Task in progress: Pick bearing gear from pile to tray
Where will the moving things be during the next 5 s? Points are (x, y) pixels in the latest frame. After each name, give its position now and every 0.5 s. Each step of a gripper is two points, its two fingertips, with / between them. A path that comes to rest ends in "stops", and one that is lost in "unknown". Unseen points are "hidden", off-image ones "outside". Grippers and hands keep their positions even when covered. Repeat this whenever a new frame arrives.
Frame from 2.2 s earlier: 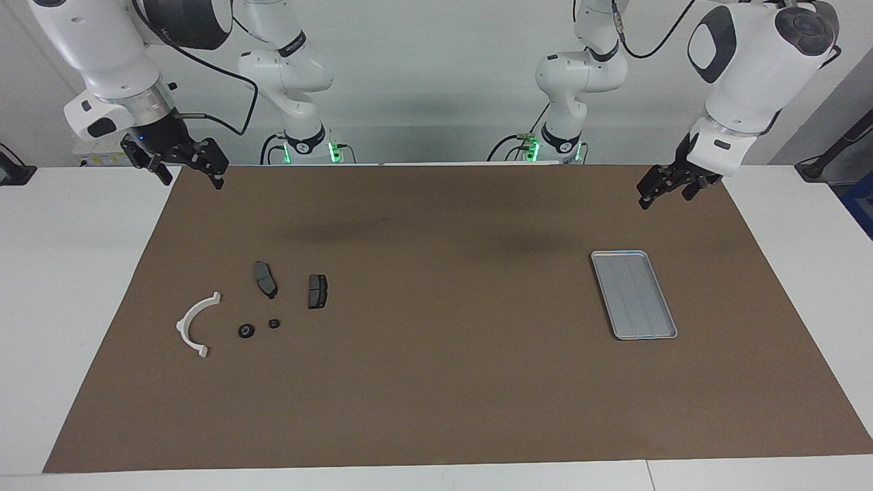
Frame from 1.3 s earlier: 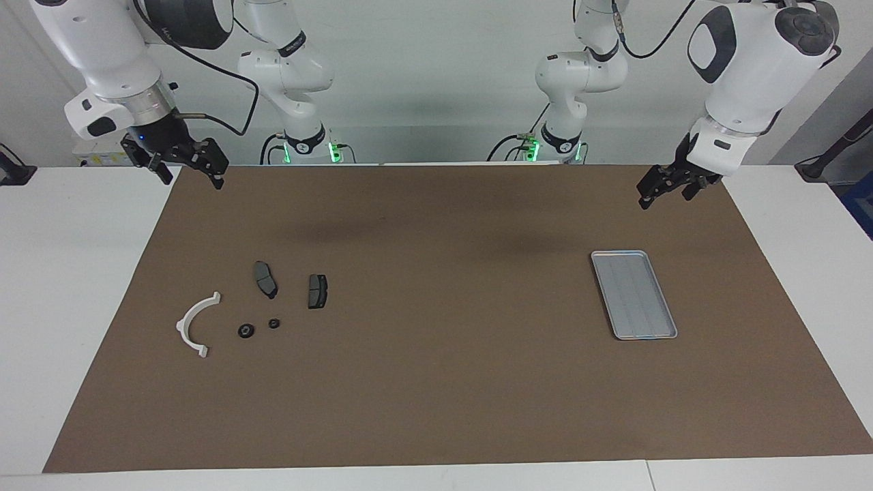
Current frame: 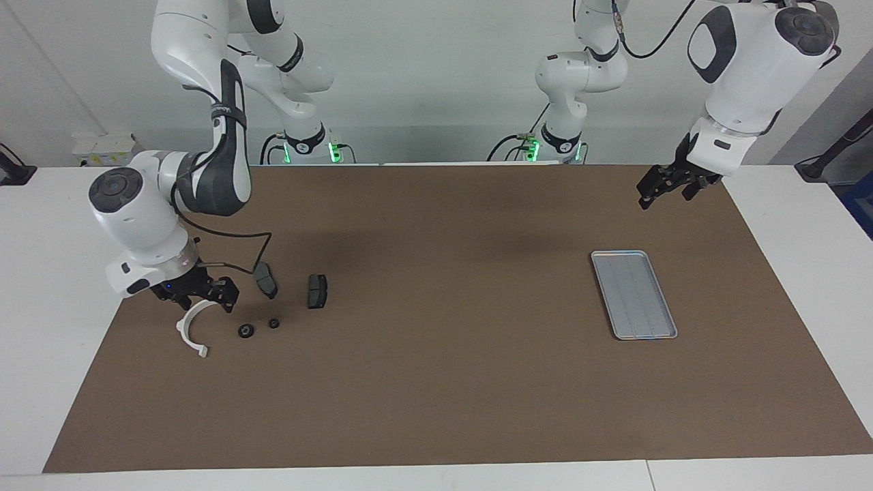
larger black bearing gear: (245, 330) (245, 330) (245, 330) (245, 330) (245, 330) (245, 330) (247, 328) (305, 298) (391, 261) (436, 253) (445, 265)
robot's right gripper: (189, 305)/(228, 307) (198, 320)/(236, 322) (214, 331)/(251, 332) (218, 333)/(255, 333) (223, 332)/(259, 332) (230, 332)/(260, 332) (241, 332)/(255, 332) (278, 301)/(294, 302) (410, 250)/(425, 253) (436, 259)/(450, 262) (442, 272)/(456, 275)

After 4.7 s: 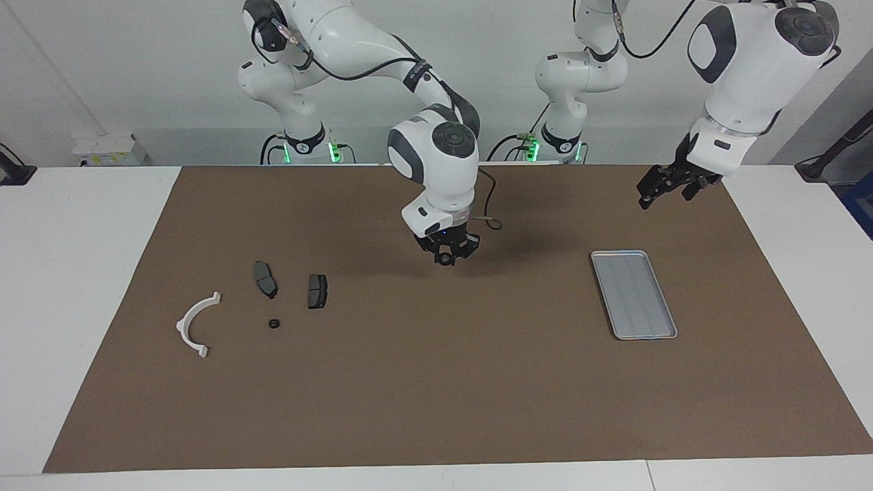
larger black bearing gear: (445, 259) (445, 270) (445, 278) stops
robot's left gripper: (647, 205)/(686, 196) (647, 205)/(686, 196) (647, 205)/(687, 196) (646, 205)/(685, 196) (621, 211)/(660, 201) (549, 239)/(584, 225) (488, 270)/(519, 252) (435, 290)/(466, 274) (425, 288)/(455, 273) stops
robot's right gripper: (443, 267)/(457, 269) (440, 277)/(454, 279) (438, 279)/(453, 281) (408, 281)/(445, 287) (289, 311)/(333, 310) (251, 323)/(291, 318) (260, 323)/(298, 316) (252, 318)/(290, 311) (250, 321)/(287, 314) stops

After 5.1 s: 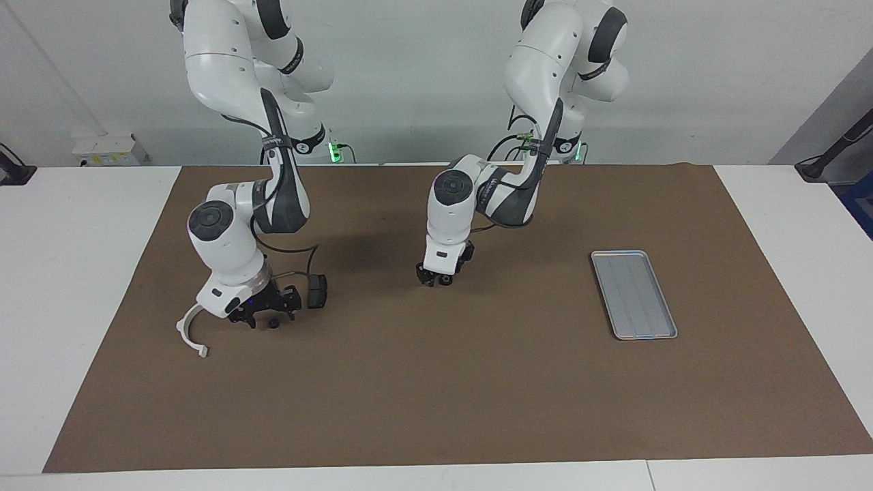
larger black bearing gear: (446, 280) (446, 280) (451, 280) (464, 280) (477, 280) (572, 265) (613, 270) stops
smaller black bearing gear: (274, 323) (274, 323) (274, 324) (272, 326) (270, 329) (326, 292) (426, 248) (457, 250) (454, 265) (451, 279) (450, 284)
robot's left gripper: (430, 284)/(454, 271) (433, 286)/(456, 273) (436, 284)/(449, 277) (439, 283)/(450, 277) (475, 283)/(486, 276) (565, 267)/(576, 262) (608, 272)/(620, 269) (612, 275)/(624, 272) (608, 274)/(619, 271) (606, 274)/(619, 271) (602, 277)/(627, 270)
robot's right gripper: (254, 325)/(290, 318) (255, 325)/(291, 318) (257, 326)/(292, 319) (270, 325)/(281, 323) (265, 330)/(275, 328) (313, 297)/(325, 297) (423, 249)/(433, 251) (455, 260)/(464, 261) (450, 279)/(459, 280) (448, 280)/(457, 282) (441, 284)/(456, 286)

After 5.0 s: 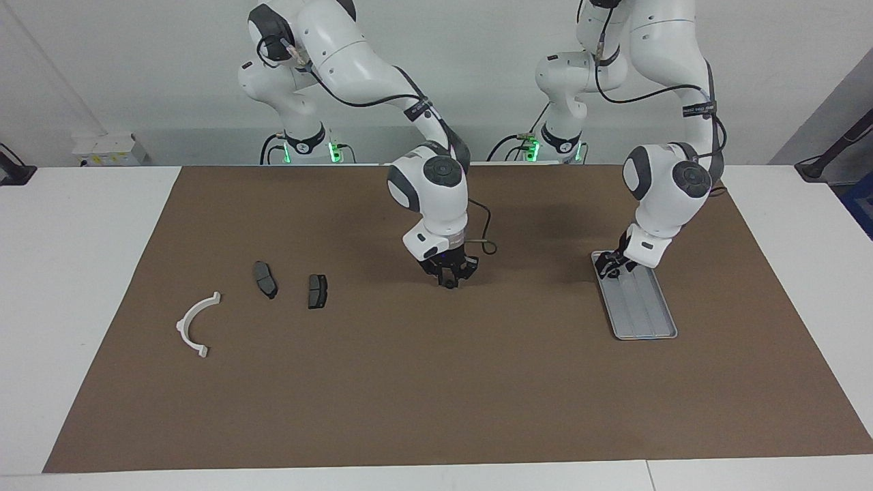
robot's left gripper: (602, 277)/(628, 270) (573, 281)/(599, 271) (500, 282)/(529, 268) (434, 288)/(465, 272) (432, 289)/(459, 274) (437, 290)/(458, 277) (442, 293)/(464, 280) (440, 292)/(462, 279) (446, 288)/(453, 284) (456, 287)/(463, 282) (523, 293)/(531, 288)
robot's right gripper: (441, 284)/(456, 286) (402, 300)/(430, 303) (277, 309)/(318, 305) (199, 244)/(253, 239) (177, 209)/(230, 207) (177, 206)/(229, 205) (176, 199)/(228, 198) stops

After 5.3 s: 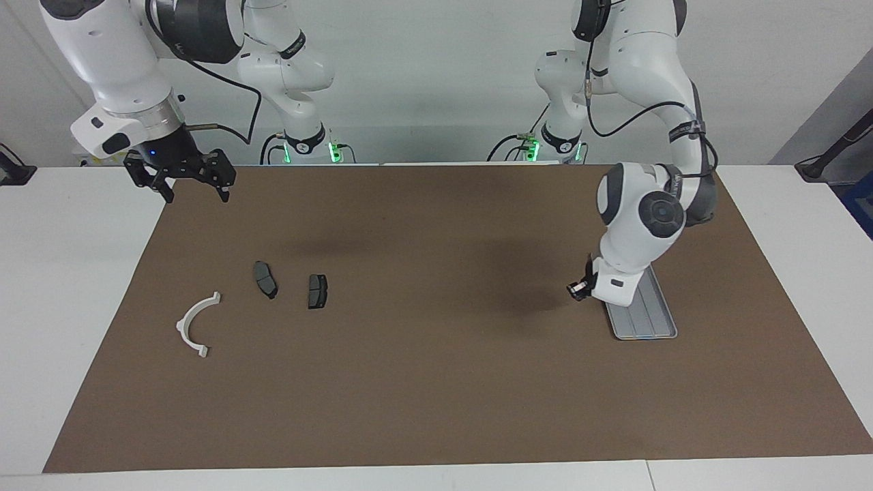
smaller black bearing gear: (577, 295) (619, 300) (637, 298) stops
robot's left gripper: (582, 298)/(590, 294) (630, 305)/(638, 301) (643, 300)/(651, 297) (638, 300)/(645, 297) (632, 300)/(648, 294) (656, 279)/(688, 268) (666, 219)/(701, 209) (659, 202)/(697, 194) (656, 202)/(695, 194) (655, 202)/(694, 194) (645, 202)/(684, 196)

